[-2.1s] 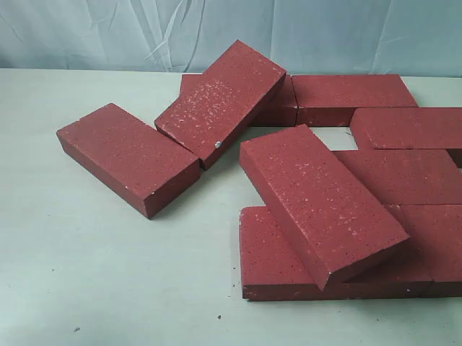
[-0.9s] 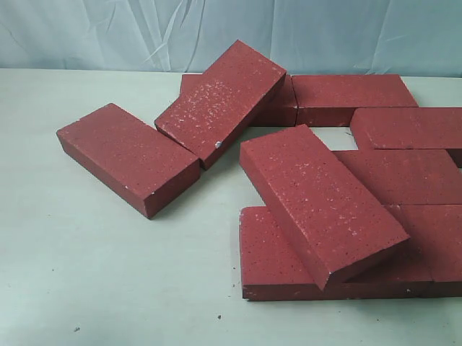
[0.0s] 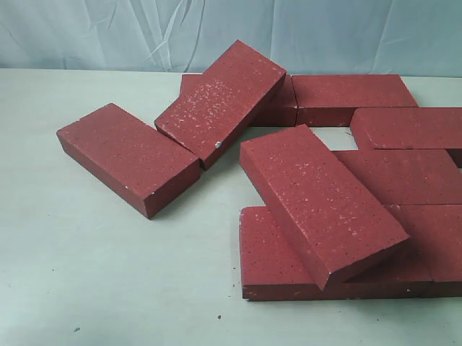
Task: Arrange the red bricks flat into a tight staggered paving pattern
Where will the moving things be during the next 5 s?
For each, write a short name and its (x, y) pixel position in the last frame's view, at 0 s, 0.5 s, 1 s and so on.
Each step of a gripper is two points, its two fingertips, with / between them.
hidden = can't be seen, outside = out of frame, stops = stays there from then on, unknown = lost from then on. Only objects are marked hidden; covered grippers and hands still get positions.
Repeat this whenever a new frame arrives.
red brick: (318, 200) (318, 200) (318, 200) (318, 200) (318, 200) (318, 200) (318, 200) (318, 199) (293, 196) (260, 192) (261, 193)
robot's right gripper: outside outside outside outside outside outside outside (430, 218)/(430, 218) (366, 223)/(366, 223) (278, 233)/(278, 233) (324, 205)/(324, 205)

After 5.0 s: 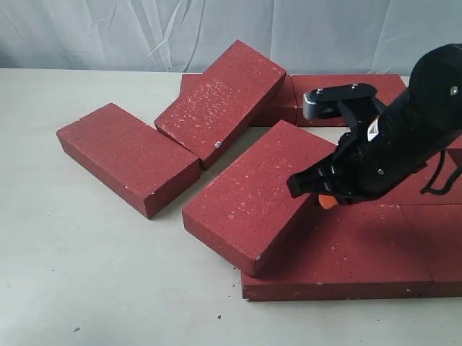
red brick: (261, 193) (253, 191) (212, 183) (187, 180) (185, 177) (182, 166) (179, 151) (175, 147) stops
red brick: (128, 156) (128, 156) (121, 151) (108, 131) (106, 128) (105, 116) (104, 100) (107, 95) stops
red brick with white chip: (222, 102) (221, 102) (221, 99) (219, 92) stops
robot's right gripper: (324, 205)/(324, 205) (320, 214)/(320, 214) (239, 191)/(239, 191) (191, 221)/(191, 221) (157, 241)/(157, 241) (140, 214)/(140, 214) (143, 191)/(143, 191) (144, 182)/(144, 182) (161, 189)/(161, 189) (163, 186)/(163, 186) (166, 173)/(166, 173)

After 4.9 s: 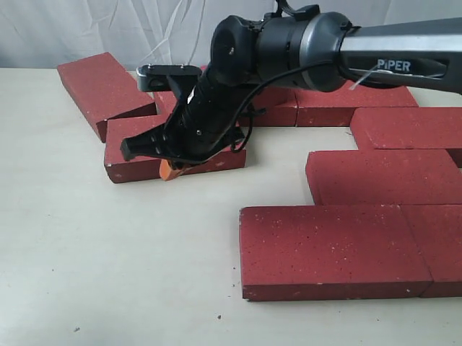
robot's left gripper: outside outside outside outside outside outside outside (28, 158)/(29, 158) (56, 174)/(56, 173) (79, 172)/(80, 172) (107, 151)/(107, 151)
robot's right gripper: (164, 176)/(164, 176) (153, 171)/(153, 171) (158, 174)/(158, 174) (185, 157)/(185, 157) (199, 142)/(199, 142) (254, 94)/(254, 94) (253, 100)/(253, 100) (189, 127)/(189, 127) (180, 124)/(180, 124) (172, 109)/(172, 109) (201, 105)/(201, 105)

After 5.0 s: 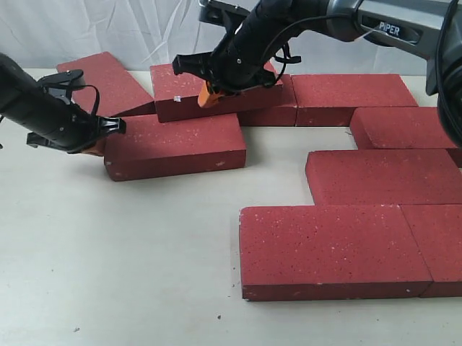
red brick: (175, 146) (180, 143) (200, 142) (220, 141) (229, 140) (237, 140) (248, 140) (267, 139) (290, 138) (303, 138) (303, 138)
red brick with white chip: (217, 88) (217, 88) (219, 88) (222, 88) (222, 88) (222, 88) (222, 88) (225, 87) (232, 86) (236, 86) (236, 86)
robot's left gripper: (107, 151)/(107, 151) (115, 142)/(115, 142) (119, 142)/(119, 142) (155, 138)/(155, 138) (165, 136)/(165, 136) (149, 138)/(150, 138) (182, 151)/(182, 151) (200, 146)/(200, 146) (221, 144)/(221, 144) (235, 146)/(235, 146) (222, 153)/(222, 153)
robot's right gripper: (201, 105)/(201, 105) (238, 117)/(238, 117) (232, 116)/(232, 116) (228, 118)/(228, 118) (228, 118)/(228, 118) (227, 118)/(227, 118) (228, 120)/(228, 120) (236, 114)/(236, 114) (251, 113)/(251, 113) (251, 114)/(251, 114) (252, 120)/(252, 120)

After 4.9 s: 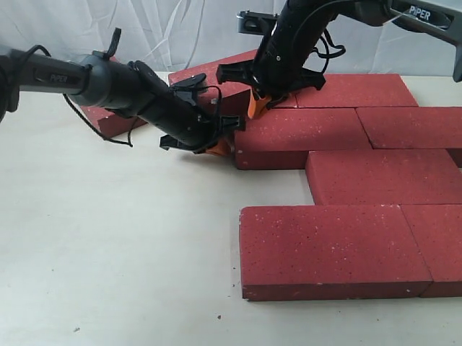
red brick with white chip: (236, 86) (236, 86) (236, 86) (236, 86) (236, 86) (236, 86) (236, 86) (234, 85) (228, 81) (223, 74) (218, 66)
robot's left gripper: (228, 152)/(228, 152) (199, 153)/(200, 153) (178, 148)/(178, 148) (147, 83)/(147, 83) (126, 79)/(126, 79) (142, 106)/(143, 106) (162, 102)/(162, 102) (162, 106)/(162, 106) (172, 96)/(172, 95) (162, 83)/(162, 83) (145, 82)/(146, 82)
robot's right gripper: (252, 117)/(252, 117) (240, 124)/(240, 124) (257, 133)/(257, 133) (307, 117)/(307, 117) (314, 93)/(314, 93) (326, 65)/(326, 65) (310, 52)/(310, 52) (287, 67)/(287, 67) (288, 61)/(288, 61) (293, 40)/(293, 40) (294, 56)/(294, 56)

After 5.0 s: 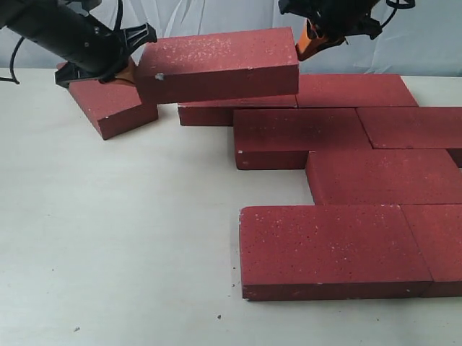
red brick with white chip: (218, 66) (185, 112) (173, 174) (173, 174) (141, 192) (138, 192) (151, 192) (161, 191) stops
robot's left gripper: (145, 82)/(146, 82) (110, 120)/(111, 119) (42, 160)/(42, 160) (72, 173)/(72, 173) (63, 176)/(64, 176) (61, 179)/(62, 179) (90, 190)/(90, 190) (74, 186)/(74, 186) stops
robot's right gripper: (294, 56)/(294, 56) (271, 102)/(271, 102) (222, 150)/(222, 150) (269, 161)/(269, 161) (229, 181)/(229, 181) (235, 164)/(235, 164) (227, 152)/(227, 152) (195, 231)/(195, 231) (216, 225)/(216, 225) (199, 234)/(199, 234) (246, 170)/(246, 170)

